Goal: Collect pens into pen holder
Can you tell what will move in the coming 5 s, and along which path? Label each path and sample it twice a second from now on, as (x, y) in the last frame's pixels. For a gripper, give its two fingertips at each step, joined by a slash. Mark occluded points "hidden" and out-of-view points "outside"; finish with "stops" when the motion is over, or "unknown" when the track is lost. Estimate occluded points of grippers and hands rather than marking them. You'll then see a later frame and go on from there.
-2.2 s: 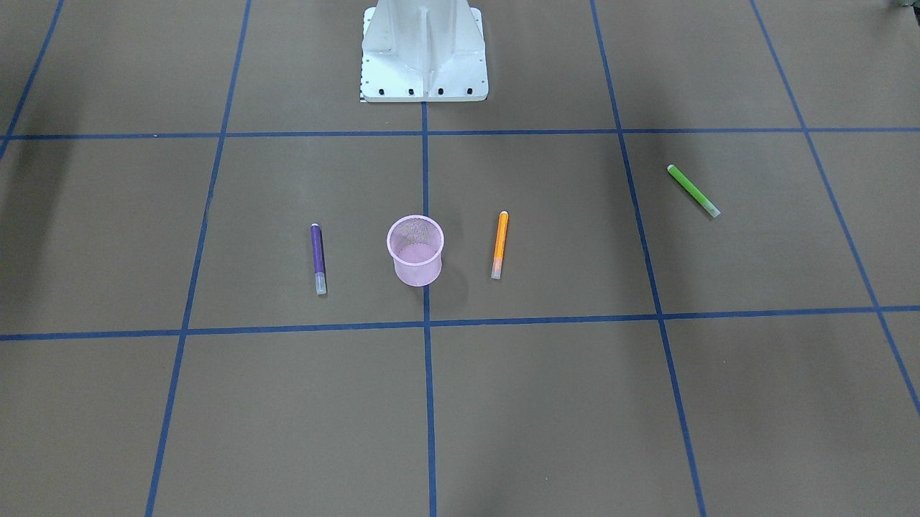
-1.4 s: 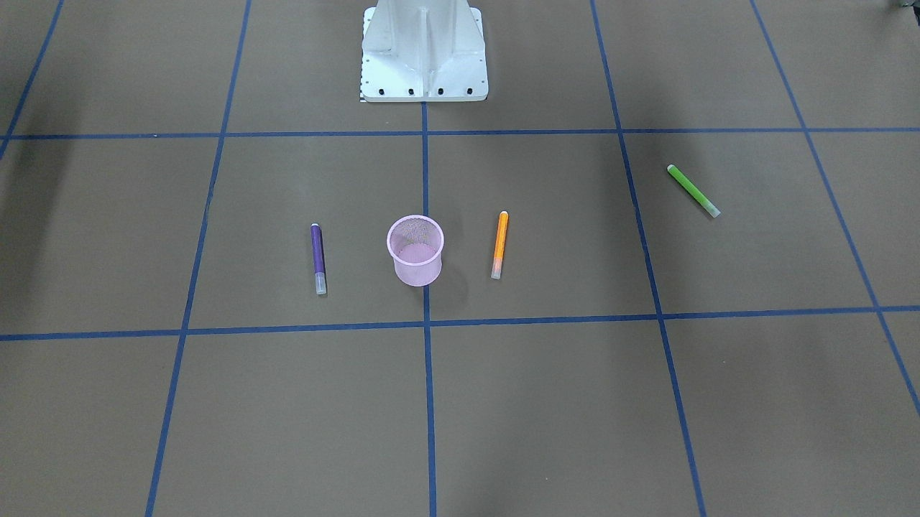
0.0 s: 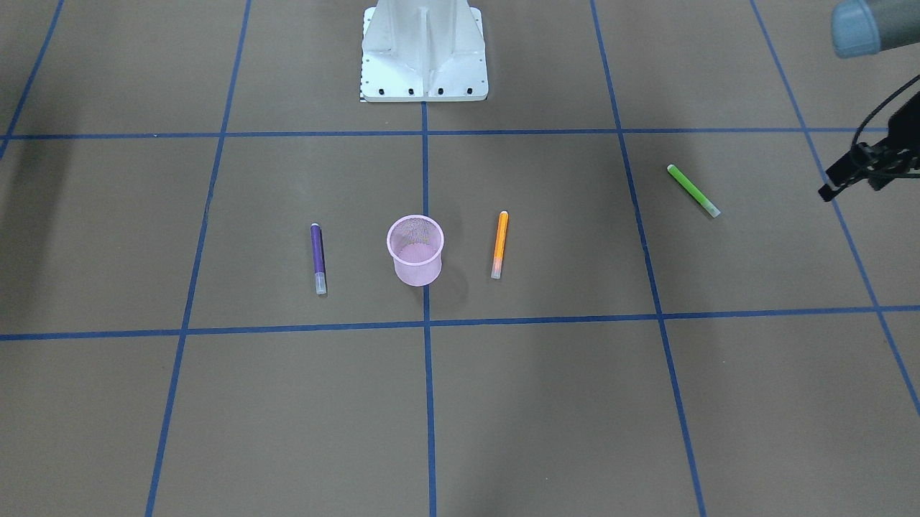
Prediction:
robot's left gripper: (862, 190)/(816, 201) (776, 182)/(736, 199) (744, 183)/(706, 201) (731, 191)/(693, 208) (722, 195)/(688, 209) (716, 198)/(692, 209) (714, 199)/(692, 208) (714, 199)/(693, 209) (712, 201)/(695, 208) (706, 203)/(699, 206) (710, 198)/(703, 201)

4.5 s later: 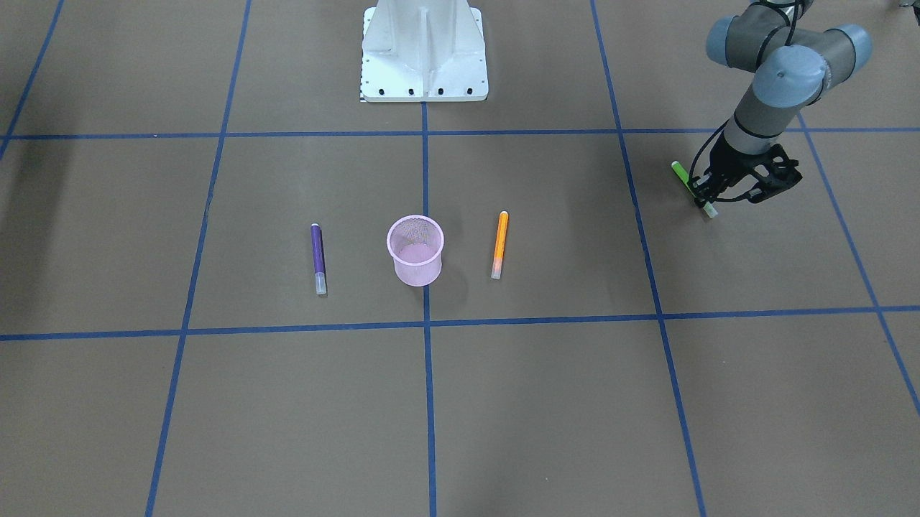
green pen: (694, 190) (701, 198) (707, 206) (698, 214) (647, 217) (596, 221) (570, 226) (564, 231) stops
robot's left gripper: (706, 203)/(699, 206) (710, 198)/(703, 201) (735, 214)/(725, 214) (715, 231)/(703, 229) (632, 230)/(619, 227) (589, 234)/(576, 230) (575, 241)/(562, 237) (571, 244)/(558, 241) stops

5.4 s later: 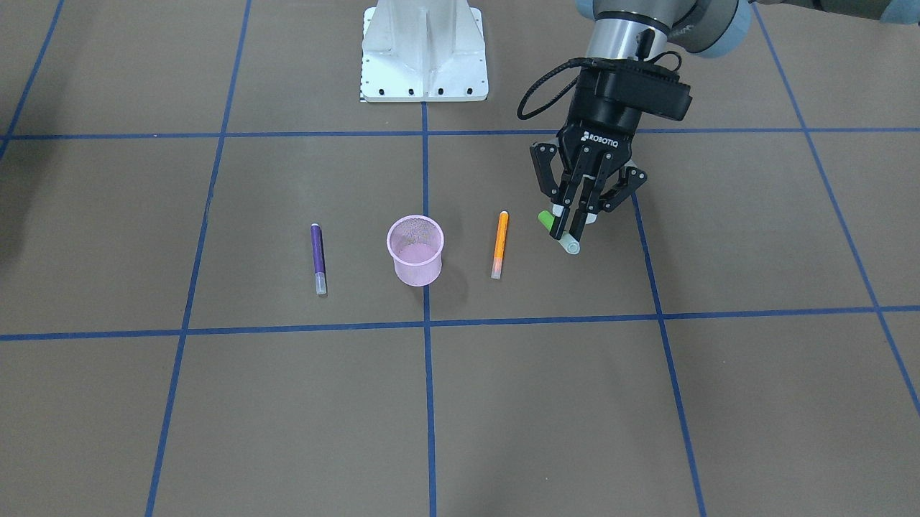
green pen: (559, 233) (561, 234) (562, 235) (563, 236) (563, 237) (562, 237) (562, 237) (561, 236) (531, 231) (486, 224) (463, 228)
robot's left gripper: (569, 245)/(556, 242) (571, 246)/(558, 243) (572, 248)/(559, 245) (573, 249)/(560, 246) (573, 250)/(560, 247) (572, 249)/(559, 246) (571, 249)/(558, 246) (571, 249)/(558, 246) (551, 242)/(538, 238) (500, 234)/(488, 230) (455, 253)/(443, 249)

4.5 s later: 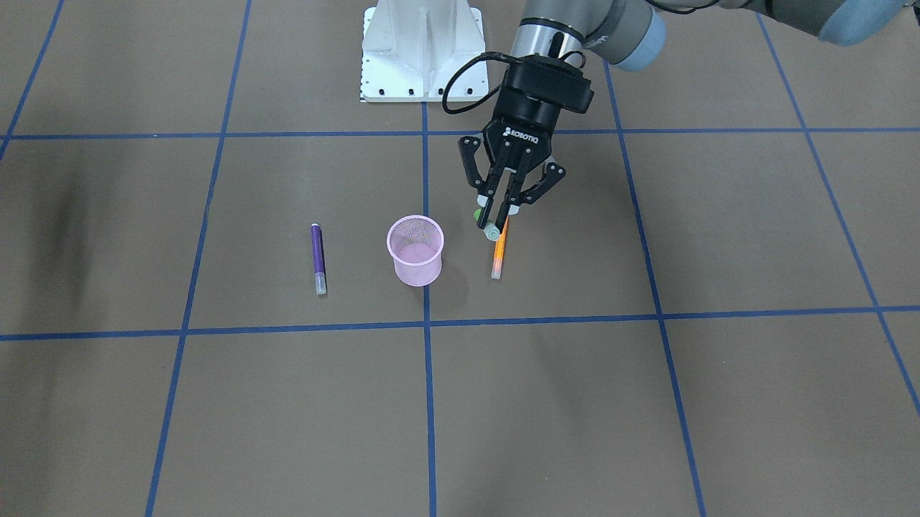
green pen: (486, 224) (464, 228) (442, 233) (420, 237) (417, 245) stops
yellow pen: hidden hidden hidden hidden hidden (1, 284) (15, 292) (28, 301) (70, 300) (159, 283) (194, 275)
robot's left gripper: (501, 234)/(489, 230) (455, 252)/(443, 249) (439, 261)/(428, 257) (422, 248)/(411, 243) (423, 252)/(413, 248) (417, 252)/(402, 246) (426, 243)/(371, 217) (461, 256)/(401, 231) (521, 246)/(460, 231) (535, 249)/(480, 243) (526, 260)/(477, 255)
robot's right gripper: outside outside outside outside outside outside outside (0, 318)/outside (99, 303)/(85, 312) (180, 287)/(167, 295) (218, 273)/(205, 281)

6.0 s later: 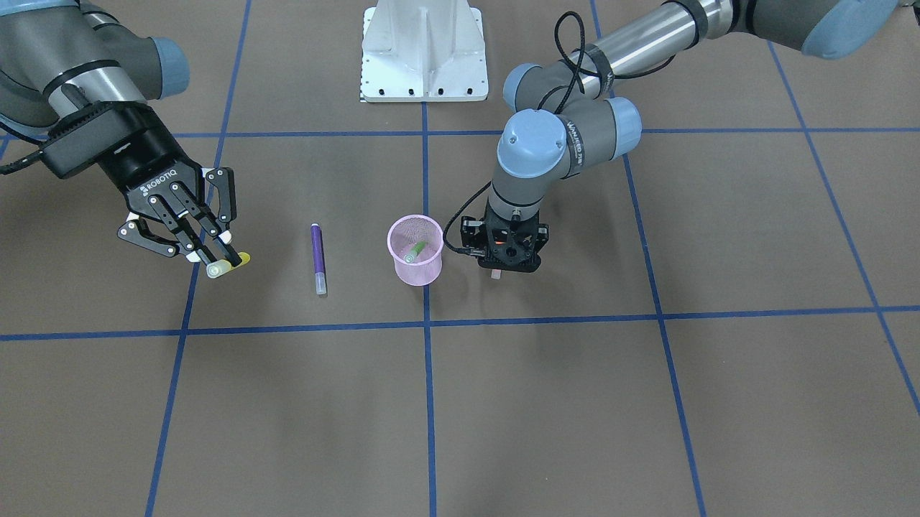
orange pen: (499, 244) (499, 244) (499, 244) (499, 244) (499, 244) (522, 251) (548, 259) (557, 264) (567, 269) (574, 273) (575, 275)
yellow pen: (229, 264) (230, 264) (230, 264) (231, 264) (231, 263) (278, 248) (330, 231) (364, 234) (398, 237) (422, 240) (421, 247)
robot's left gripper: (512, 259)/(477, 255) (511, 259)/(480, 255) (508, 259)/(484, 257) (502, 259)/(489, 257) (498, 257)/(489, 256) (508, 254)/(498, 253) (550, 272)/(538, 271) (571, 282)/(559, 280) (577, 286)/(565, 284) stops
robot's right gripper: (240, 266)/(227, 274) (241, 266)/(229, 274) (242, 266)/(229, 274) (242, 266)/(230, 274) (244, 263)/(232, 271) (270, 249)/(258, 258) (344, 231)/(333, 239) (410, 231)/(399, 238) (430, 233)/(421, 240) (433, 237)/(423, 243) (431, 246)/(422, 252)

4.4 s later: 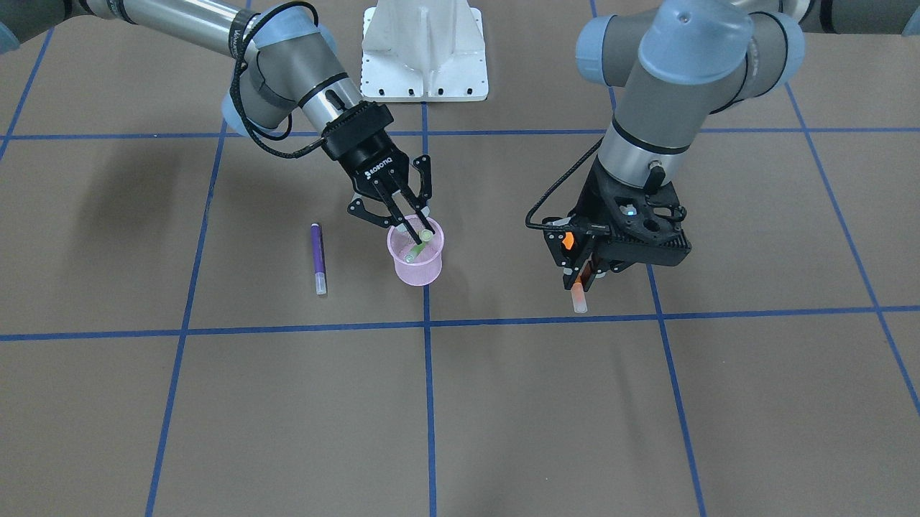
orange pen: (574, 273) (575, 274) (576, 275) (573, 274) (568, 273) (528, 256) (504, 242) (494, 231) (486, 221) stops
robot's left gripper: (579, 288)/(567, 287) (580, 291)/(568, 289) (581, 291)/(569, 290) (585, 294)/(573, 292) (570, 289)/(557, 286) (537, 282)/(525, 277) (501, 246)/(489, 240) (491, 234)/(479, 228) stops
robot's right gripper: (433, 235)/(423, 242) (430, 245)/(421, 252) (444, 226)/(415, 247) (454, 185)/(404, 225) (403, 203)/(343, 234) (290, 238)/(226, 251) (285, 260)/(226, 261) (321, 273)/(266, 273) (337, 263)/(286, 267) (328, 264)/(285, 270) (326, 266)/(290, 271)

